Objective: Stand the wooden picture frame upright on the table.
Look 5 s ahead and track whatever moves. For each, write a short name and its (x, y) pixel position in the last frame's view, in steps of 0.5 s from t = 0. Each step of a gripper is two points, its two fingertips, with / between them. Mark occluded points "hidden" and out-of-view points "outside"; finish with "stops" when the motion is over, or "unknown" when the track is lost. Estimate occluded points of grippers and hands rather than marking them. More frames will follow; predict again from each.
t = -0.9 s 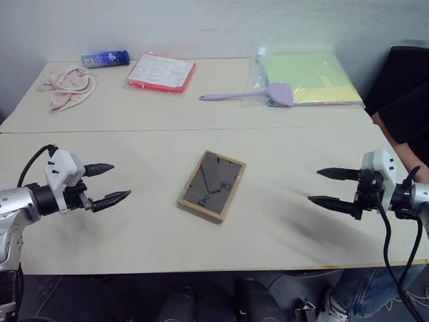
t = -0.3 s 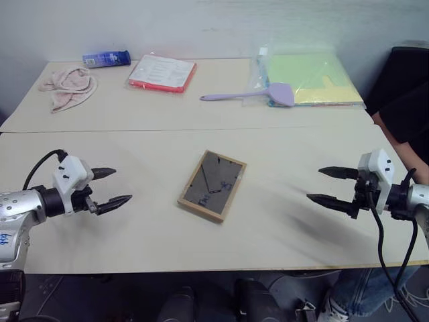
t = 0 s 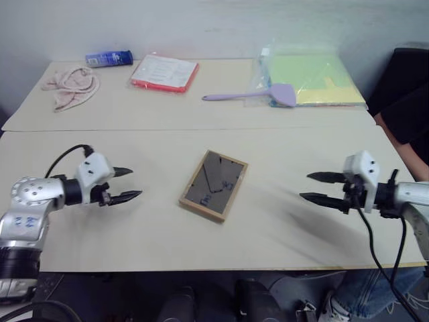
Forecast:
wooden picture frame: (214, 184) (220, 186) (233, 193) (235, 193) (230, 187) (223, 177) (229, 165) (226, 164) (222, 163) (226, 163) (229, 171)
left gripper: (133, 171)/(143, 192) (184, 177)/(186, 183) (201, 199)/(201, 201) (207, 203)/(206, 203) (218, 201)/(215, 204) (220, 198)/(216, 202) (222, 192)/(218, 195) (220, 191)/(216, 194) (216, 189)/(212, 191) (217, 186)/(213, 189) (196, 174)/(189, 167)
right gripper: (306, 176)/(299, 194) (267, 182)/(266, 188) (265, 185)/(265, 187) (261, 198)/(261, 200) (263, 196)/(262, 201) (270, 189)/(268, 197) (242, 152)/(238, 179) (258, 147)/(251, 176) (271, 142)/(264, 169) (254, 146)/(251, 155) (237, 156)/(238, 151)

